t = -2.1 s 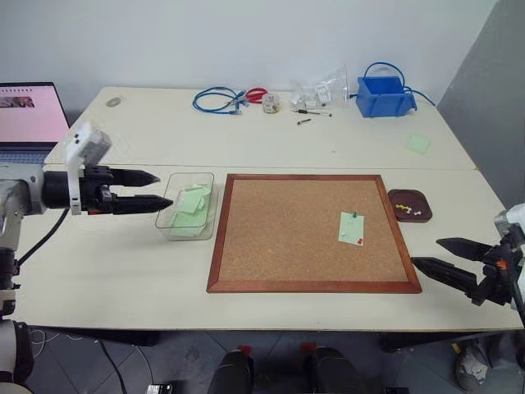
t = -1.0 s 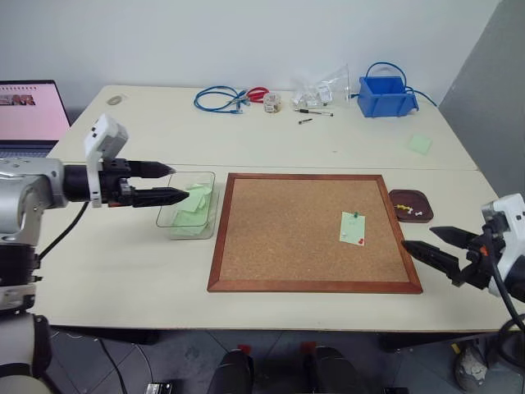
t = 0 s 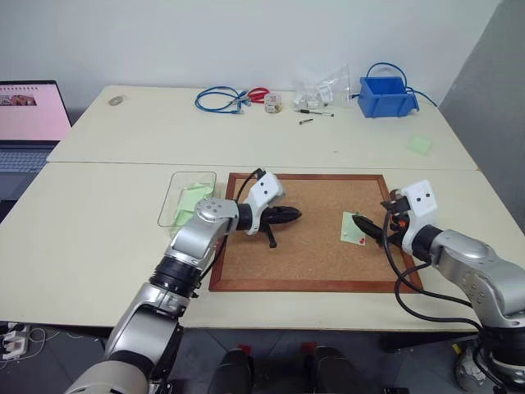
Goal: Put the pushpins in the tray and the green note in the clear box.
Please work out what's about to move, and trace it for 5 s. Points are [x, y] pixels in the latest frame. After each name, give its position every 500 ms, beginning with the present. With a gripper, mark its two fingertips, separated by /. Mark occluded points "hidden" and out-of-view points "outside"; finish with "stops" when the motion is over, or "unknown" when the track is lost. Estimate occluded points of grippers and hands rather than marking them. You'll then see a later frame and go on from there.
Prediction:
right gripper: [352, 216]/[381, 203] [345, 214]/[373, 201] [345, 217]/[365, 207] [351, 209]/[363, 203] [361, 194]/[366, 190] [381, 188]/[384, 185] [407, 190]/[412, 188] [404, 191]/[409, 190] [403, 198]/[423, 194] [402, 203]/[434, 198] [392, 202]/[423, 195]

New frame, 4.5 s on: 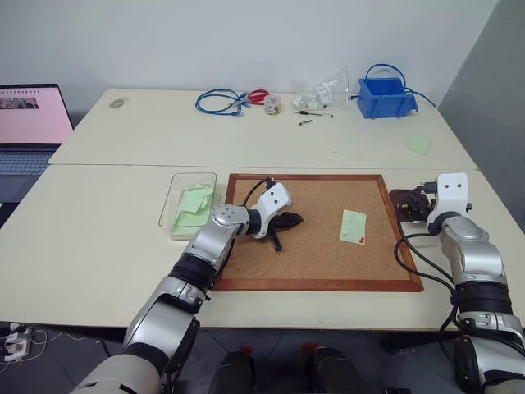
red pushpin: [362, 240] [362, 240] [362, 240] [362, 240] hidden hidden [361, 240] [359, 240] [363, 221] [399, 209] hidden
right gripper: [402, 203]/[434, 198] [392, 202]/[423, 195] [382, 202]/[413, 193] [347, 240]/[368, 224] [348, 243]/[359, 233] [358, 236]/[361, 235] [358, 240]/[363, 235] [358, 240]/[360, 237] [363, 221]/[366, 218] [399, 210]/[402, 207] [404, 203]/[411, 200]

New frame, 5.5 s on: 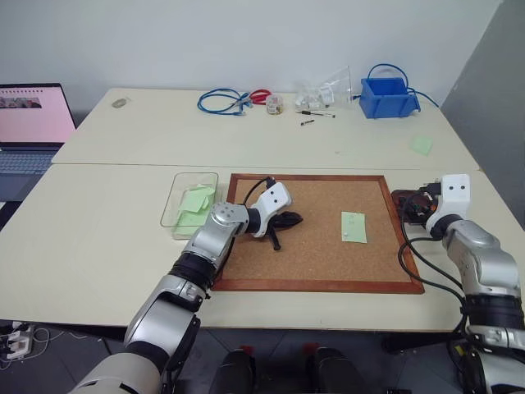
green paper note: [354, 227] [354, 227] [354, 227] [354, 227] [356, 223] [358, 211] [354, 205] [348, 206] [342, 207] [344, 202] [348, 192]
left gripper: [302, 217]/[304, 219] [301, 217]/[303, 219] [301, 217]/[303, 219] [301, 217]/[303, 219] [301, 217]/[303, 219] [302, 214]/[304, 218] [309, 208]/[311, 215] [325, 204]/[326, 215] [341, 200]/[341, 214] [344, 197]/[343, 205] [348, 188]/[346, 193]
right gripper: [398, 200]/[422, 195] [371, 214]/[391, 205] [350, 226]/[362, 219] [340, 232]/[343, 229] [344, 226]/[346, 224] [350, 212]/[352, 210] [350, 203]/[352, 200] [345, 203]/[347, 200] [341, 203]/[342, 200] [342, 198]/[344, 195] [347, 189]/[349, 186]

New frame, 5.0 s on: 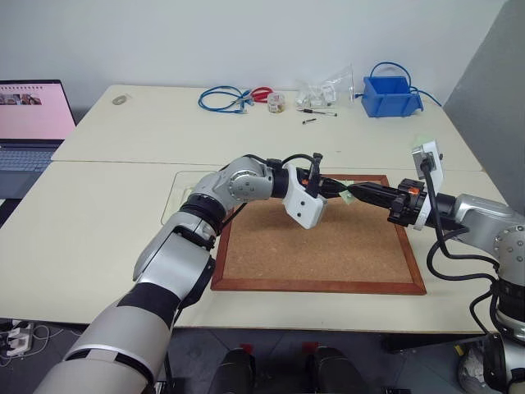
green paper note: [348, 192] [347, 197] [348, 202] [358, 207] [360, 211] [353, 205] [345, 195] [259, 161] [198, 169] [203, 183] [205, 172]
left gripper: [348, 188]/[346, 193] [346, 192]/[344, 195] [345, 197]/[345, 199] [351, 202]/[353, 208] [350, 207]/[354, 214] [343, 201]/[347, 209] [334, 192]/[339, 199] [253, 165]/[258, 168] [194, 175]/[199, 176] [184, 187]/[203, 188] [161, 178]/[205, 178]
right gripper: [347, 189]/[349, 186] [343, 190]/[348, 187] [357, 184]/[369, 179] [398, 184]/[419, 181] [408, 192]/[435, 188] [398, 193]/[426, 184] [385, 191]/[414, 177] [337, 196]/[364, 171] [326, 194]/[352, 170] [327, 194]/[352, 169] [327, 189]/[353, 165]

